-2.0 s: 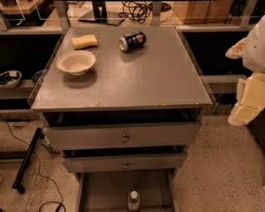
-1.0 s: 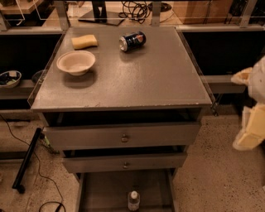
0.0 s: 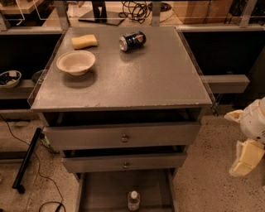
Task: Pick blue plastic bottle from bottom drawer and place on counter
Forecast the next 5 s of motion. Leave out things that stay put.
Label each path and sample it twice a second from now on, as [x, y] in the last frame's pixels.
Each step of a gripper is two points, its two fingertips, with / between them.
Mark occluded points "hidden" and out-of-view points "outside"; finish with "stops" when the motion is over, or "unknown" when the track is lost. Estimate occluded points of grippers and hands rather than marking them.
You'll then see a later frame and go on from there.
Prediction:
robot gripper with yellow fingers: [225, 117]/[232, 173] [223, 124]/[228, 183] [219, 135]/[222, 194] [212, 146]/[214, 203] [209, 150]/[211, 205] [208, 153]/[209, 207] [205, 161]/[205, 210] [204, 162]/[204, 210] [199, 164]/[200, 210] [194, 168]/[196, 210] [189, 175]/[193, 210]

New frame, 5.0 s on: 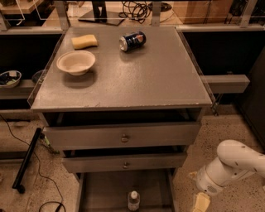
robot gripper with yellow fingers: [189, 175]/[193, 210] [186, 177]/[190, 210] [183, 180]/[186, 210] [180, 182]/[183, 210] [177, 183]/[180, 210] [171, 185]/[176, 210] [166, 187]/[172, 210] [162, 188]/[168, 210] [159, 188]/[165, 210] [155, 186]/[160, 210] [151, 184]/[155, 210]

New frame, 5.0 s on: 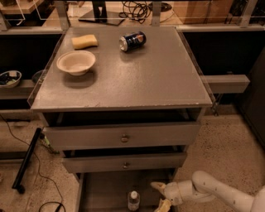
robot gripper with yellow fingers: [151, 184]/[155, 210] [150, 183]/[151, 210] [147, 182]/[146, 210] [146, 183]/[146, 210] [142, 188]/[145, 210] [141, 188]/[144, 210] [137, 187]/[139, 210] [136, 186]/[135, 210] [132, 188]/[131, 210] [130, 193]/[129, 206] [130, 193]/[129, 205]

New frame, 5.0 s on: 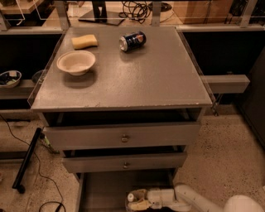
clear plastic bottle with white cap: [131, 204] [131, 205] [131, 205] [133, 201] [135, 196] [138, 193] [141, 192] [145, 193] [149, 193] [151, 192] [154, 188]
robot gripper with yellow fingers: [130, 193]/[129, 205] [130, 194]/[129, 206] [130, 193]/[129, 205] [132, 188]/[131, 200] [134, 183]/[133, 195] [137, 179]/[136, 191] [140, 177]/[140, 190] [145, 178]/[144, 191] [148, 178]/[147, 192] [151, 177]/[150, 192] [154, 174]/[153, 188]

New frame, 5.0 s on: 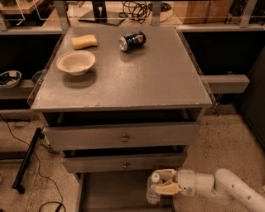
clear plastic bottle with white cap: [154, 188] [157, 182] [159, 176] [166, 164] [173, 152] [175, 150] [179, 144] [181, 136] [189, 113] [189, 116] [190, 110]
robot gripper with yellow fingers: [154, 174]/[153, 188] [156, 167]/[155, 182] [159, 160]/[157, 176] [165, 147]/[164, 164] [172, 135]/[171, 152] [174, 132]/[173, 149] [179, 123]/[178, 140] [182, 115]/[180, 131] [190, 89]/[189, 107] [190, 93]/[189, 110] [192, 86]/[191, 104]

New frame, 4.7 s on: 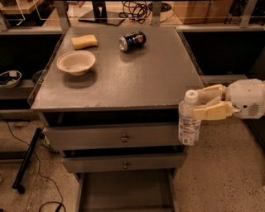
clear plastic bottle with white cap: [190, 119] [191, 106] [191, 88] [190, 73] [185, 67] [180, 59] [172, 57] [164, 55] [162, 56] [160, 60] [157, 69]
robot gripper with yellow fingers: [191, 95]/[190, 113] [193, 81]/[192, 99] [194, 62]/[193, 79] [193, 45]/[193, 62] [190, 40]/[189, 54] [184, 32]/[184, 44] [177, 30]/[176, 41] [169, 30]/[169, 38] [167, 31]/[167, 39] [165, 36]/[165, 44] [163, 46]/[163, 54]

